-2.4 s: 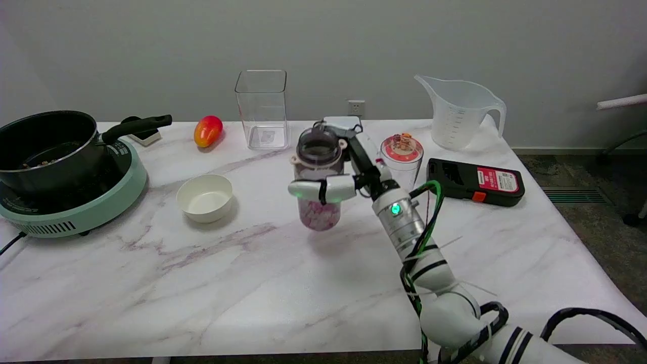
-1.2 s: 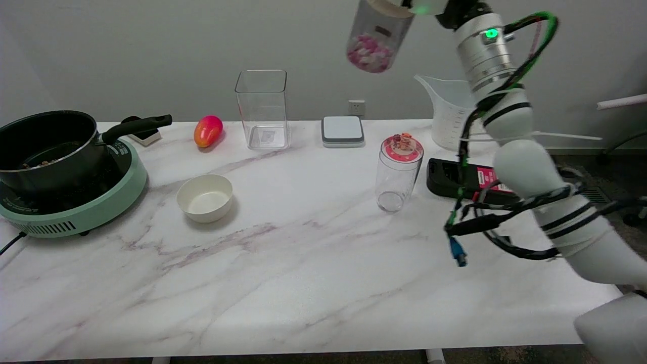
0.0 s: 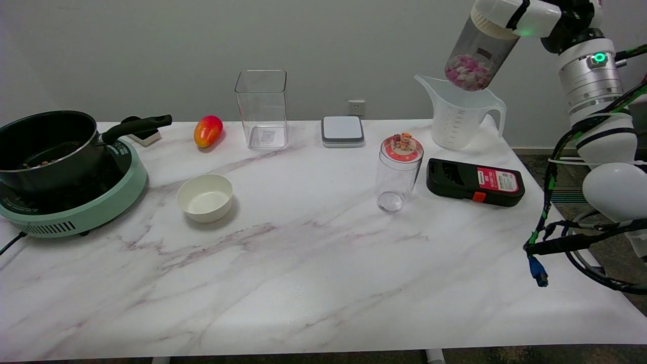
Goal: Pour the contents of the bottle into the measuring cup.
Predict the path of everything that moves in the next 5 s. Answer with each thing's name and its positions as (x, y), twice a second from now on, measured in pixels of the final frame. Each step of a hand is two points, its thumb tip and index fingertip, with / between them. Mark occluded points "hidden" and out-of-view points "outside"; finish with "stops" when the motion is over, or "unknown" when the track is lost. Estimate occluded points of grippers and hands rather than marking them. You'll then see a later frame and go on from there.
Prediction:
clear plastic bottle: (487, 33) (506, 64) (524, 95) (518, 120) (492, 135) (470, 151) (465, 163) (470, 157) (474, 152) (482, 151) (478, 143)
pink and white candies: (468, 72) (490, 105) (511, 138) (517, 160) (505, 169) (489, 182) (488, 186) (495, 178) (502, 170) (511, 165) (506, 156)
white five-fingered robot hand: (476, 4)/(498, 0) (485, 44)/(510, 26) (494, 85)/(521, 52) (479, 119)/(502, 78) (452, 143)/(468, 100) (432, 163)/(443, 117) (429, 181)/(431, 132) (436, 178)/(432, 127) (443, 175)/(433, 122) (452, 175)/(437, 123) (449, 167)/(432, 117)

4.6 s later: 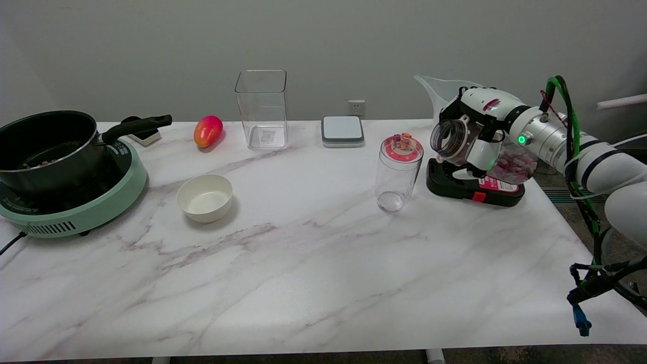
clear plastic bottle: (483, 151) (477, 141) (472, 134) (468, 129) (467, 124) (468, 121) (466, 119) (460, 116) (459, 114) stops
pink and white candies: (513, 165) (505, 154) (499, 145) (494, 138) (493, 132) (492, 128) (489, 124) (478, 120) (469, 119) (460, 120) (450, 123)
white five-fingered robot hand: (454, 175)/(438, 123) (447, 165)/(431, 115) (444, 159)/(426, 110) (441, 155)/(421, 106) (442, 154)/(420, 102) (445, 155)/(421, 101) (445, 155)/(418, 101) (442, 155)/(411, 102) (442, 156)/(408, 105) stops

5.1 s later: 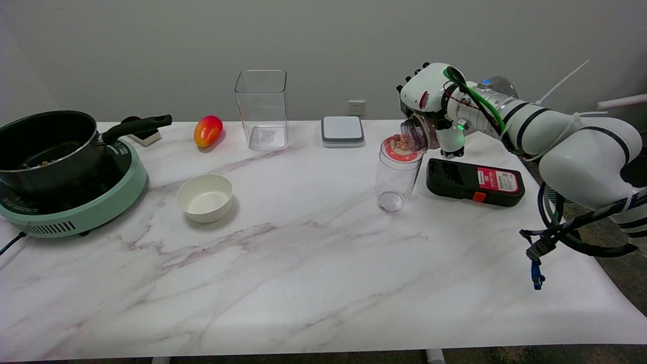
clear plastic bottle: (459, 110) (459, 108) (462, 103) (461, 99) (460, 97) (459, 96) (458, 97) (456, 99) (455, 100) (454, 91) (451, 83)
pink and white candies: (448, 123) (441, 126) (435, 129) (430, 134) (419, 153) (406, 175) (402, 183) (397, 190) (392, 198) stops
white five-fingered robot hand: (445, 156)/(406, 107) (446, 154)/(406, 106) (449, 149)/(407, 103) (449, 146)/(406, 101) (449, 145)/(404, 101) (450, 145)/(403, 102) (450, 147)/(402, 105) (449, 149)/(401, 109) (449, 151)/(400, 112) (450, 142)/(398, 103) (448, 135)/(396, 97)

